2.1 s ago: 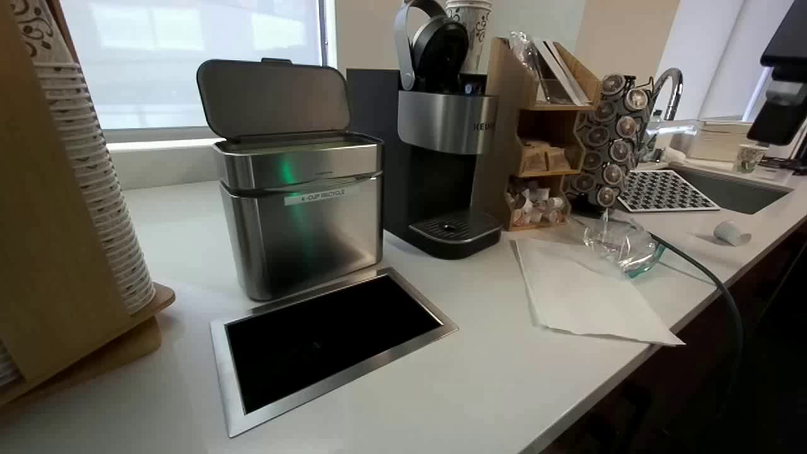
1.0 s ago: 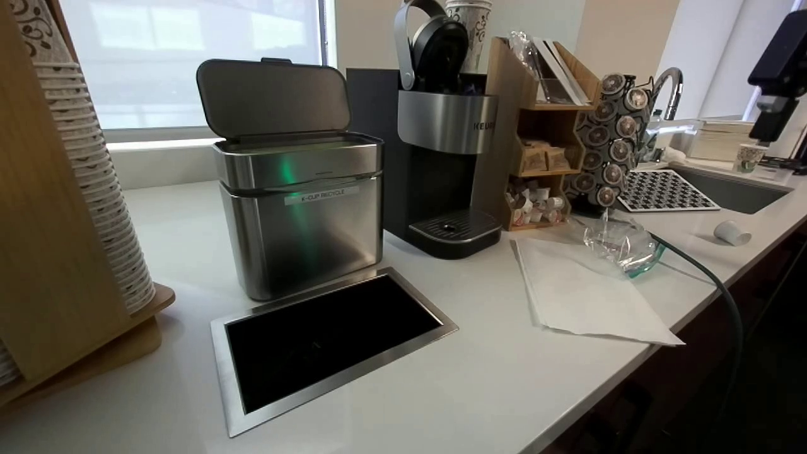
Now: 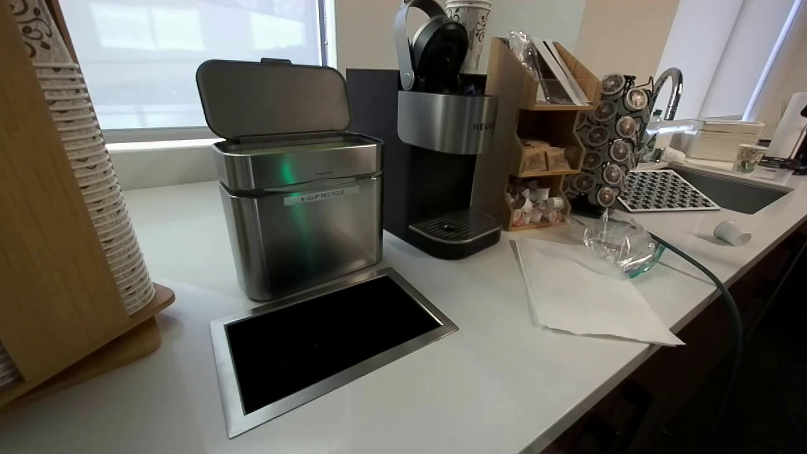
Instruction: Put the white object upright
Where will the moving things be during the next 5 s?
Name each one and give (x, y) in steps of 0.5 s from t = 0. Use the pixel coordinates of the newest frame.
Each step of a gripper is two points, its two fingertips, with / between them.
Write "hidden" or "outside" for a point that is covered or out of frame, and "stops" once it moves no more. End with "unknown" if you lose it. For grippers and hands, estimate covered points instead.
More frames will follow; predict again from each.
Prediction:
gripper: outside outside outside outside/(800, 177) outside/(796, 177) outside/(783, 182) outside/(757, 193) (797, 202)/(747, 198) (788, 207)/(740, 204) (772, 212)/(727, 211) (758, 217)/(717, 217)

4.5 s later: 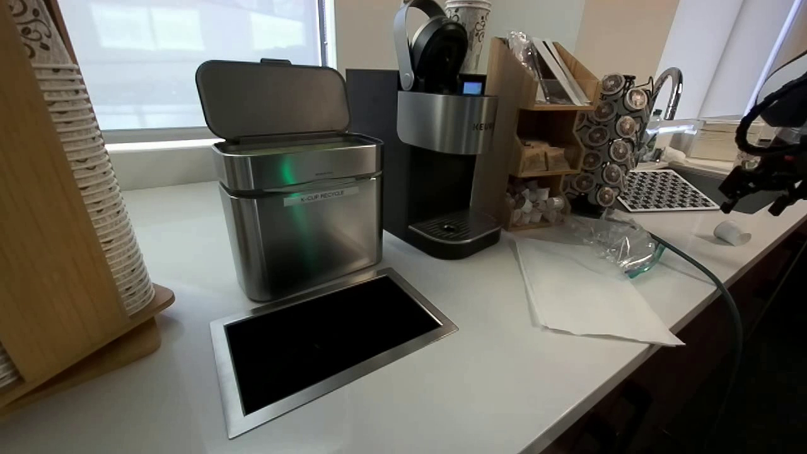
small white coffee pod: (731, 233) (731, 233) (731, 233) (731, 233) (730, 232) (727, 226) (724, 220) (726, 218) (725, 220) (714, 222) (707, 224)
gripper: (771, 213)/(727, 212) (757, 218)/(716, 217) (755, 222)/(716, 222) (746, 226)/(709, 226) (735, 227)/(713, 227) (734, 225)/(711, 223) (731, 216)/(705, 211) (741, 216)/(714, 209) (741, 218)/(714, 211) (726, 220)/(699, 213) (718, 222)/(692, 216)

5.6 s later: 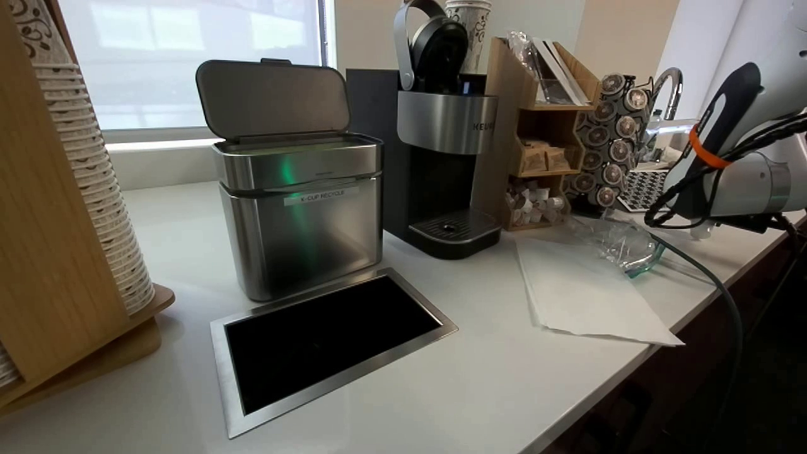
gripper: (715, 223)/(689, 216) (715, 218)/(689, 212) (716, 208)/(690, 202) (717, 211)/(690, 205) (718, 214)/(691, 208) (729, 213)/(681, 204) (731, 207)/(684, 197) (741, 208)/(692, 200) (753, 214)/(703, 206) stops

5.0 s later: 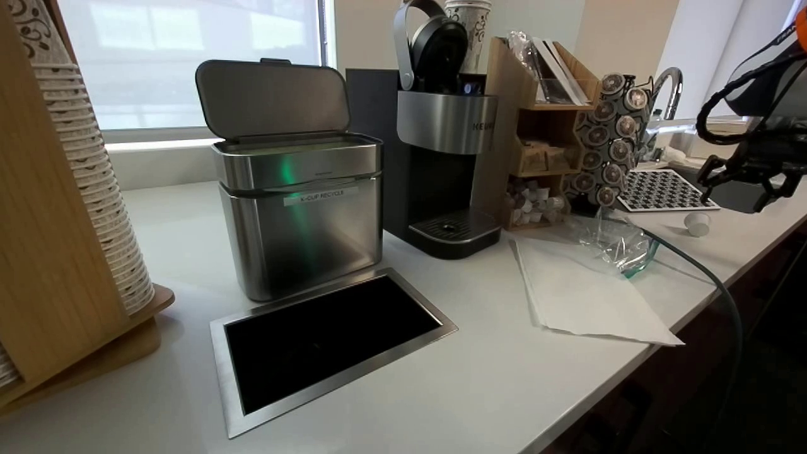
gripper: (755, 210)/(705, 202) (751, 209)/(704, 203) (744, 212)/(699, 207) (740, 214)/(697, 209) (732, 218)/(690, 212) (723, 222)/(682, 214) (722, 225)/(681, 216) (716, 228)/(682, 220) (710, 228)/(686, 222) (705, 217)/(681, 213) (704, 211)/(681, 206)

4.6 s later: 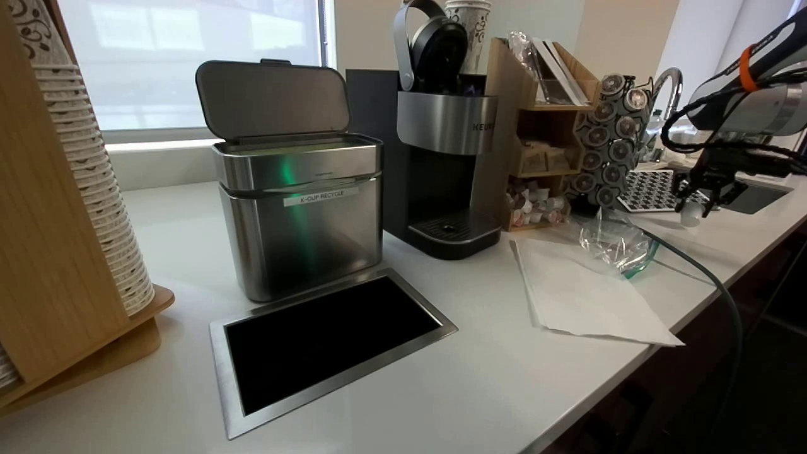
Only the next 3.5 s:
small white coffee pod: (692, 213) (699, 210) (706, 208) (710, 208) (709, 219) stops
gripper: (704, 215)/(680, 212) (706, 210)/(682, 206) (717, 208)/(692, 203) (725, 205)/(700, 201) (734, 204)/(695, 199) (739, 203)/(693, 197) (766, 207)/(716, 199) (785, 203)/(732, 194)

